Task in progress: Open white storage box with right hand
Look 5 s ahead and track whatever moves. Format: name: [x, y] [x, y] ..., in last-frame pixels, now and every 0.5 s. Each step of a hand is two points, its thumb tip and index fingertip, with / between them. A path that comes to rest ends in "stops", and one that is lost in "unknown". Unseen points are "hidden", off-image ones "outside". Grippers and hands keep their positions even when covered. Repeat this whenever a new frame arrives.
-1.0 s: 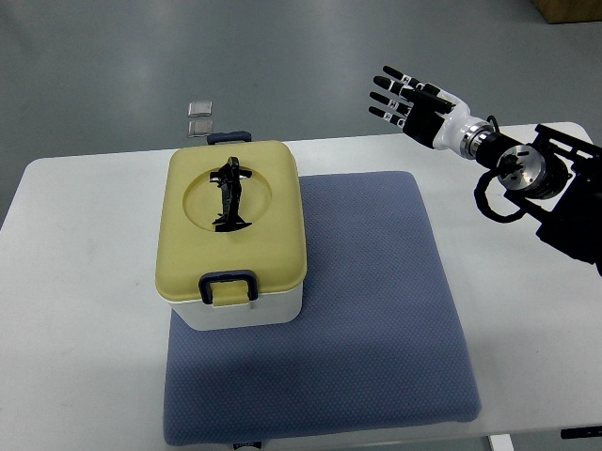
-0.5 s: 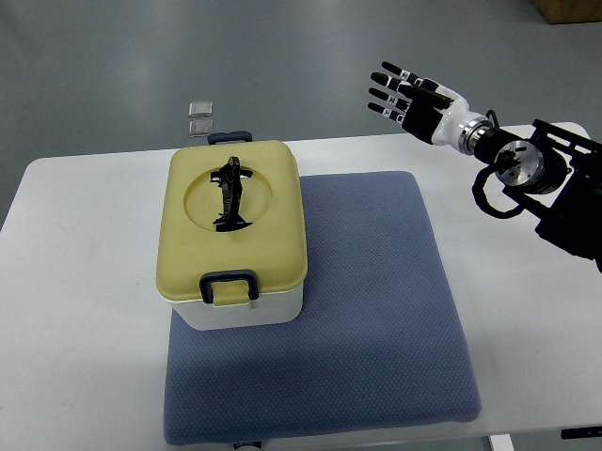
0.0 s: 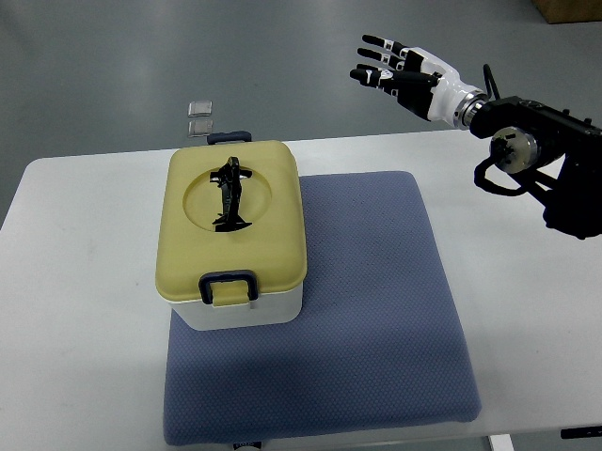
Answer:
white and black five-fingered robot hand: [351, 74]/[357, 67] [334, 72]/[344, 42] [306, 120]/[253, 73] [279, 163]/[192, 135] [261, 180]/[167, 171] [251, 183]/[156, 176] [250, 187]/[157, 181] [256, 193]/[167, 188] [259, 197]/[182, 195] [257, 200]/[201, 202] [242, 185]/[207, 193]

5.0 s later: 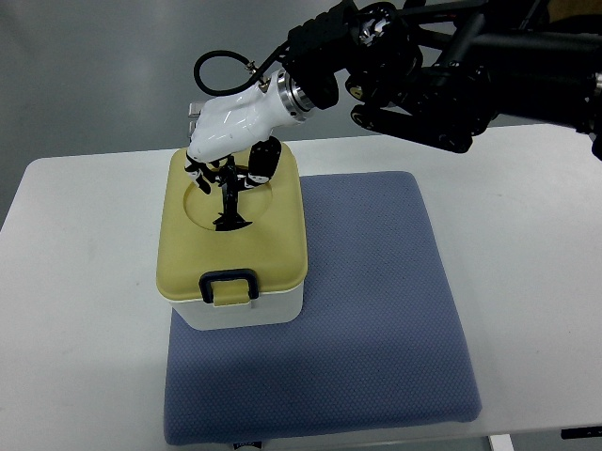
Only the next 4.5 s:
yellow box lid with black handle: [232, 218] [225, 221] [252, 162] [323, 150] [404, 150] [396, 187] [389, 215] [386, 229] stops
white and black five-fingered robot hand: [242, 185]/[207, 193] [233, 178]/[206, 180] [271, 111]/[242, 109] [344, 101]/[317, 97] [426, 105]/[402, 101] [420, 146]/[396, 142] [411, 176]/[376, 163] [400, 190]/[337, 151] [364, 135]/[347, 115] [342, 101]/[353, 93]

